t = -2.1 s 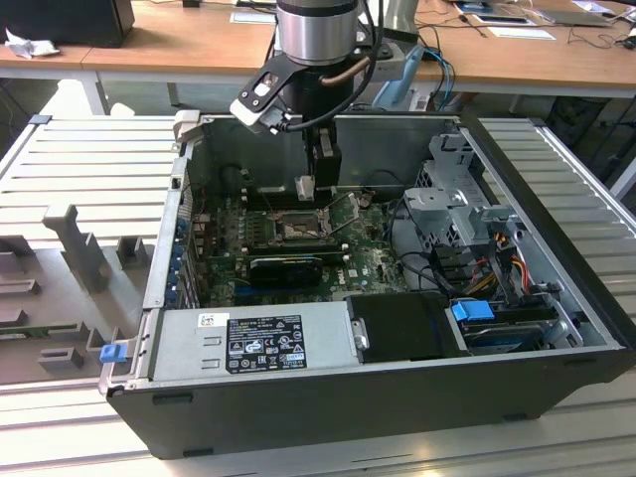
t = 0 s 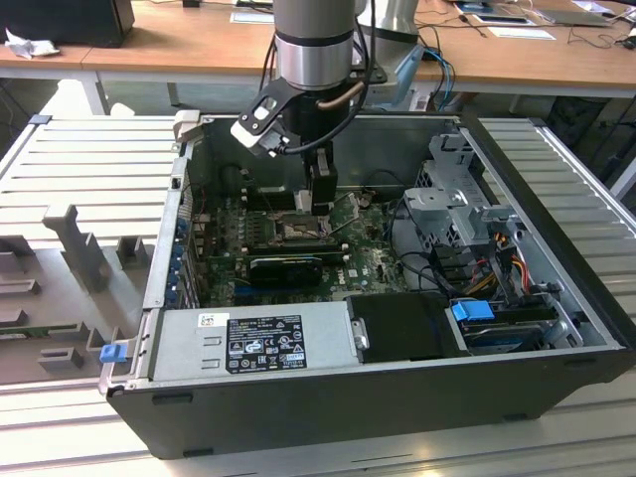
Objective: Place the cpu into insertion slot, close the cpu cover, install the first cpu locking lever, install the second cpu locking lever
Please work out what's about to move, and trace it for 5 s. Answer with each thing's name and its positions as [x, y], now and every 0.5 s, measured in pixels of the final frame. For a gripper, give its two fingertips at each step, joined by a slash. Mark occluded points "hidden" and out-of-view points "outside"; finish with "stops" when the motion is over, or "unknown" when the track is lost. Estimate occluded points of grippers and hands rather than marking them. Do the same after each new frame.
silver CPU chip: [313, 203] [312, 205] [311, 207] [309, 210] [304, 213] [304, 214] stops
gripper: [320, 216]/[315, 194] [320, 218]/[315, 196] [319, 220]/[314, 199] [316, 224]/[312, 202] [310, 226]/[307, 204] [309, 229]/[306, 207] stops

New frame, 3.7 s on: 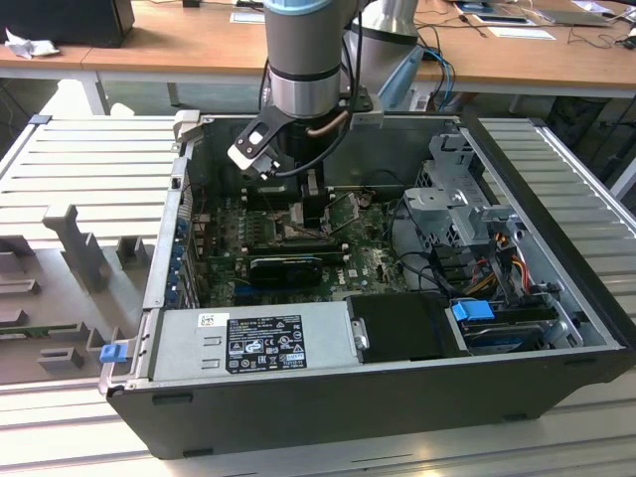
gripper: [313, 228]/[309, 207] [312, 229]/[309, 208] [312, 231]/[309, 210] [312, 232]/[309, 211] [312, 233]/[308, 212] [310, 233]/[307, 212] [307, 234]/[304, 213] [305, 233]/[302, 212] [304, 236]/[301, 216] stops

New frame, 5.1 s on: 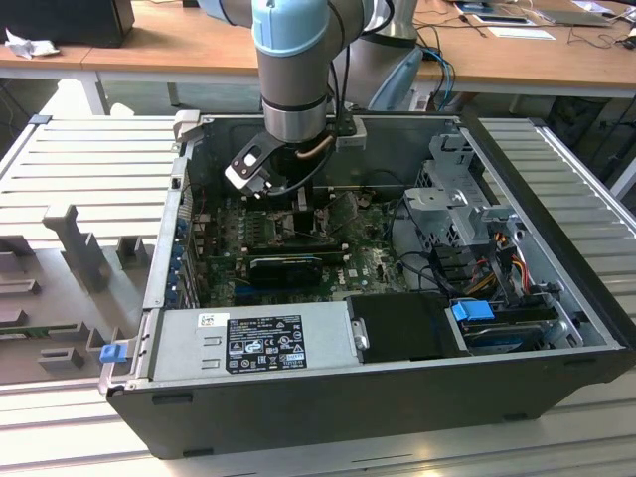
gripper: [304, 239]/[301, 219] [304, 240]/[301, 219] [304, 241]/[301, 217] [304, 240]/[301, 216] [304, 238]/[301, 215] [304, 237]/[301, 213] [303, 231]/[302, 219] [302, 224]/[302, 224] stops

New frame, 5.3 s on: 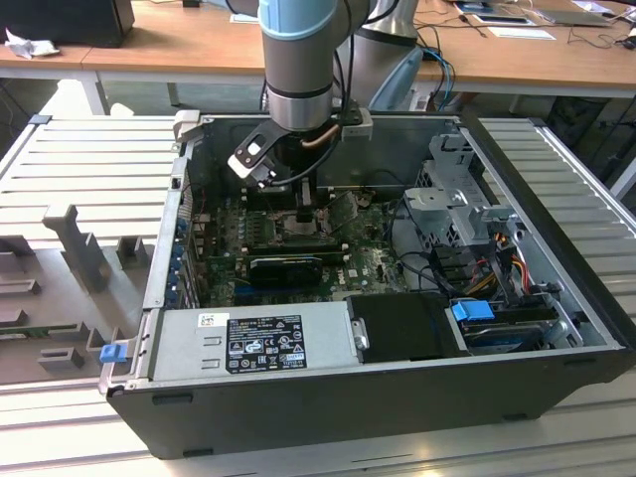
gripper: [305, 223]/[304, 223] [307, 220]/[307, 220] [307, 215]/[307, 215] [307, 209]/[307, 209] [308, 206]/[308, 206] [311, 206]/[311, 206] [311, 201]/[311, 201] [312, 199]/[312, 199] [315, 197]/[315, 197] [315, 193]/[315, 192] [321, 189]/[321, 189]

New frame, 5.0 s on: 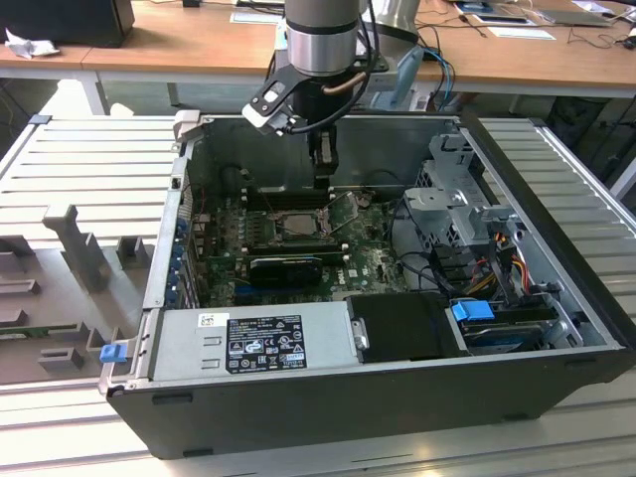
gripper: [321, 189]/[321, 189] [329, 189]/[329, 189] [337, 189]/[337, 189] [345, 189]/[345, 188] [353, 188]/[352, 188] [360, 188]/[360, 188] [366, 188]/[366, 188] [370, 189]/[370, 188] [372, 191]/[372, 190] stops

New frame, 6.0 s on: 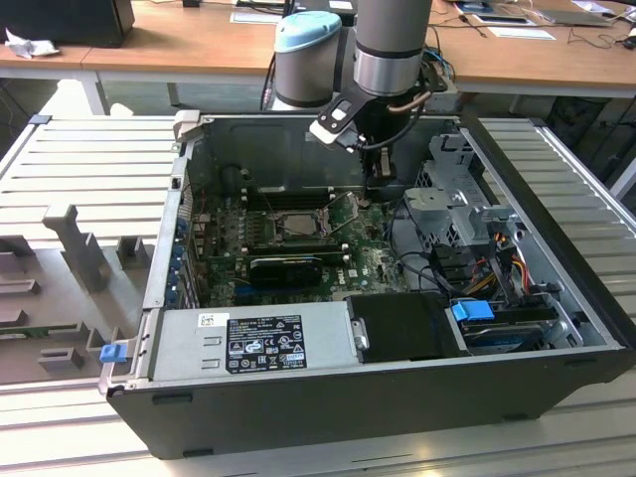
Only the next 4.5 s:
metal CPU socket cover: [340, 213] [339, 212] [338, 212] [337, 211] [336, 211] [335, 210] [332, 209] [329, 208] [326, 207] [323, 207]
gripper: [371, 197]/[371, 197] [370, 204]/[370, 204] [364, 206]/[364, 206] [359, 206]/[359, 206] [358, 206]/[358, 206] [355, 206]/[355, 206] [351, 206]/[351, 206] [345, 207]/[345, 206] [338, 207]/[338, 207] [331, 207]/[331, 207]

